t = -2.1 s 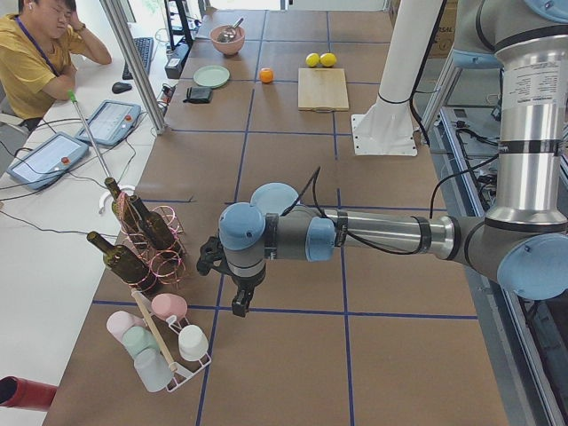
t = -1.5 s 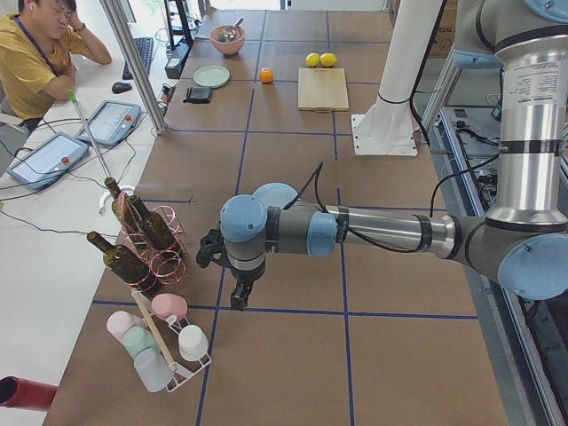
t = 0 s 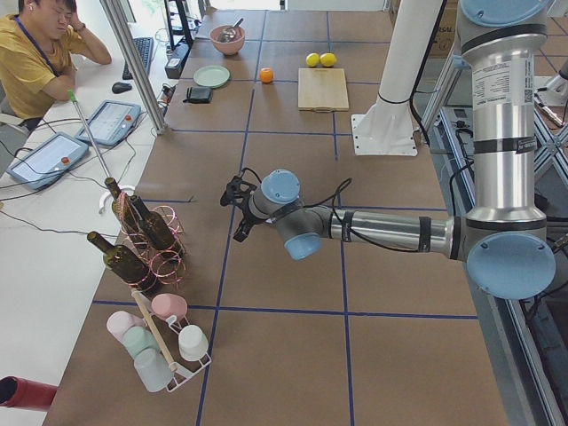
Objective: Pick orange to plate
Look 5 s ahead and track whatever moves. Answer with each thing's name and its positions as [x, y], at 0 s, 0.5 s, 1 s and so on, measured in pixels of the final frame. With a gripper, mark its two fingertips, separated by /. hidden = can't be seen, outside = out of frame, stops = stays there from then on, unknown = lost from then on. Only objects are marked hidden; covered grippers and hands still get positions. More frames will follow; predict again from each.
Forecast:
light blue plate: [274, 202] [274, 202] [274, 202] [273, 200] [269, 194] [260, 162] [259, 137] [266, 130] [268, 130] [271, 130] hidden
robot's left gripper: [237, 234]/[250, 211] [252, 231]/[258, 209] [260, 230]/[263, 210] [263, 224]/[264, 218] [266, 213]/[266, 212] [257, 182]/[257, 181] [253, 151]/[253, 150] [264, 143]/[264, 143] [264, 146]/[266, 140] [247, 152]/[257, 136] [208, 169]/[227, 156]

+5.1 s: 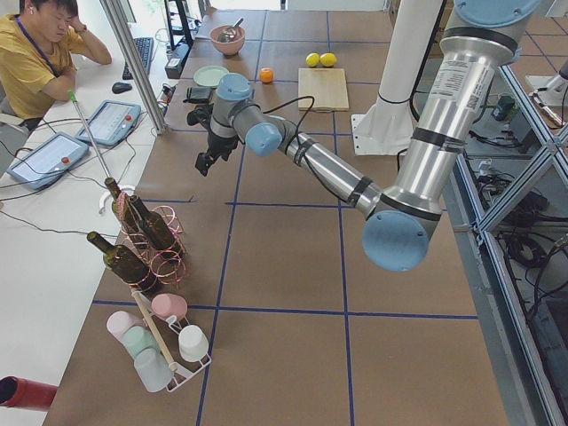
orange: [266, 75] [266, 75] [266, 75] [266, 75] [266, 75] [266, 75] [266, 75] [266, 75] [265, 76] [260, 92] [258, 110]
robot's left gripper: [205, 175]/[225, 162] [227, 267]/[241, 239] [260, 307]/[269, 275] [263, 318]/[271, 286] stops
robot's right gripper: [284, 5]/outside [284, 5]/outside [279, 5]/outside [270, 25]/[267, 18] [266, 54]/[264, 45] [265, 71]/[263, 62] [266, 77]/[265, 68] [267, 82]/[266, 72] [266, 84]/[265, 76] [257, 93]/[258, 85] [256, 119]/[259, 109]

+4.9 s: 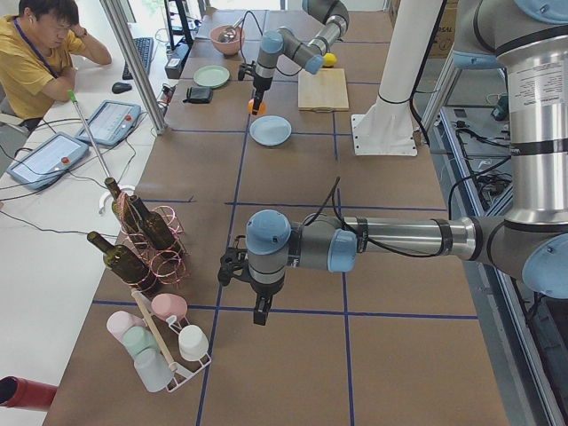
orange: [257, 107] [264, 122] [269, 126] stops
robot's right gripper: [255, 114]/[258, 104] [263, 131]/[266, 120] [267, 134]/[270, 123] [269, 135]/[272, 123] [261, 120]/[264, 107] [243, 74]/[242, 62] [247, 31]/[242, 21] [271, 18]/[269, 9] [283, 16]/[280, 7] stops

